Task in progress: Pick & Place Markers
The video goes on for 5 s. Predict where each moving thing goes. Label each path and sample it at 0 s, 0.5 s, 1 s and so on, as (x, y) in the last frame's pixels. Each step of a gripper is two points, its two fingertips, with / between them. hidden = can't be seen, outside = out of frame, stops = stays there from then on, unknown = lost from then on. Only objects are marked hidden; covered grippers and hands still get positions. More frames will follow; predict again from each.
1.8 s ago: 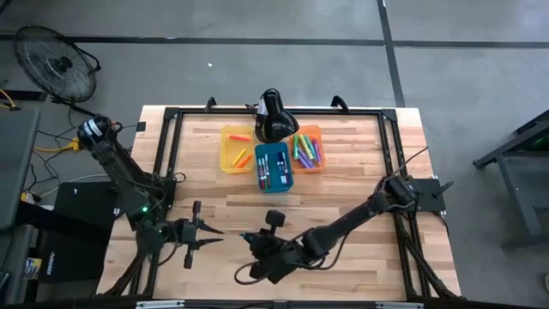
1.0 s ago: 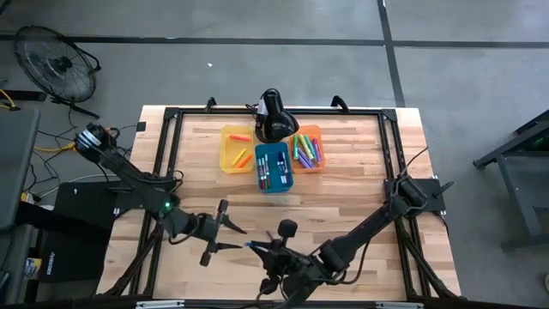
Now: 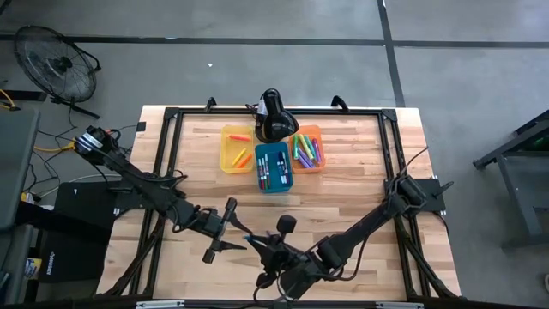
light blue marker: (250, 239) (243, 239) (240, 236) (237, 233) (236, 229) (240, 216) (244, 192) hidden hidden hidden hidden
robot's left gripper: (253, 234)/(247, 248) (253, 232)/(248, 247) (253, 232)/(248, 246) (252, 236)/(251, 239) (252, 236)/(251, 239) (253, 217)/(253, 220) (254, 187)/(254, 189) (245, 168)/(246, 170) (238, 152)/(239, 154) (232, 144)/(233, 145) (230, 146)/(230, 148)
robot's right gripper: (249, 237)/(250, 235) (242, 240)/(243, 239) (236, 234)/(237, 233) (235, 233)/(236, 232) (234, 232)/(238, 223) (262, 214)/(273, 205) (266, 223)/(277, 214) (263, 225)/(272, 215) (258, 225)/(265, 213) stops

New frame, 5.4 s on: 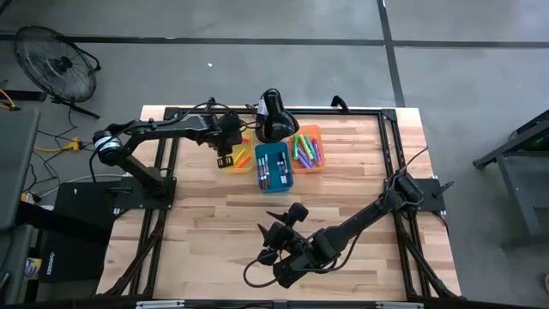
purple marker: hidden hidden hidden hidden (274, 241) (274, 241) hidden hidden hidden hidden (246, 228)
robot's left gripper: (230, 147)/(230, 150) (230, 145)/(231, 150) (232, 145)/(233, 151) (227, 155)/(227, 162) (223, 184)/(222, 190) (222, 193)/(221, 200) stops
robot's right gripper: (259, 223)/(267, 212) (259, 226)/(266, 215) (264, 228)/(271, 217) (264, 232)/(271, 222) (260, 231)/(267, 222) (269, 235)/(276, 227) (270, 238)/(277, 230) (272, 243)/(279, 236) (276, 244)/(277, 243) (267, 245)/(267, 243) (249, 231)/(249, 230)

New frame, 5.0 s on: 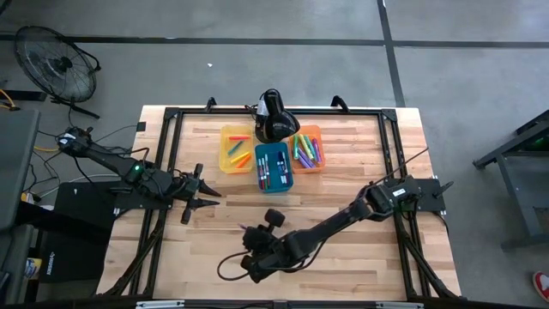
purple marker: (246, 228) (229, 216) (226, 215) (223, 213) (220, 212) (216, 208) (214, 207) (212, 207) (211, 207) (220, 204) (228, 186)
robot's left gripper: (221, 196)/(219, 202) (219, 204)/(216, 211) (223, 208)/(219, 215) (223, 211)/(220, 218) (223, 210)/(219, 217) (222, 209)/(218, 216) (222, 209)/(218, 216) (220, 211)/(219, 213) (220, 213)/(219, 215) (223, 207)/(222, 209) (232, 187)/(232, 189)
robot's right gripper: (249, 231)/(249, 230) (232, 218)/(233, 216) (221, 213)/(222, 211) (221, 211)/(222, 209) (223, 209)/(224, 207) (219, 206)/(220, 205) (216, 205)/(217, 204) (213, 204)/(214, 203) (213, 205)/(215, 202) (220, 200)/(229, 189) (242, 202)/(253, 194)

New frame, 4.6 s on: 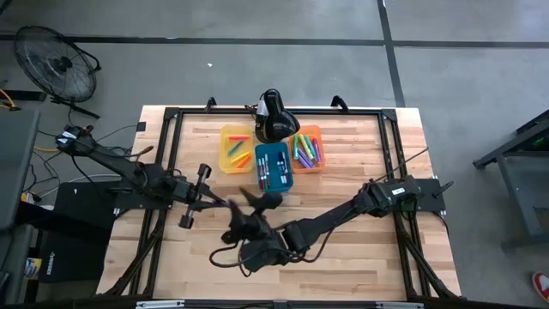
purple marker: (222, 203) (230, 181) (235, 158) hidden hidden hidden hidden (232, 161) stops
robot's left gripper: (225, 204)/(224, 206) (234, 180)/(234, 182) (237, 156)/(237, 157) (241, 143)/(241, 145) (241, 151)/(241, 152) (237, 148)/(239, 154) (238, 148)/(240, 156) (242, 170)/(243, 178) (232, 182)/(232, 190) (228, 181)/(227, 190) (228, 182)/(227, 191)
robot's right gripper: (228, 196)/(237, 186) (242, 208)/(252, 199) (253, 217)/(261, 208) (261, 220)/(269, 211) (262, 221)/(270, 212) (261, 223)/(269, 214) (268, 220)/(276, 211) (273, 218)/(281, 210) (275, 220)/(283, 212) (288, 209)/(296, 201) (309, 181)/(313, 172)

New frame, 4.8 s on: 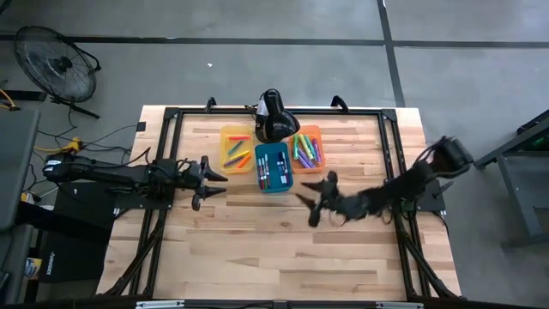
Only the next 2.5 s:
robot's right gripper: (294, 195)/(299, 186) (331, 173)/(334, 163) (336, 186)/(337, 175) stops

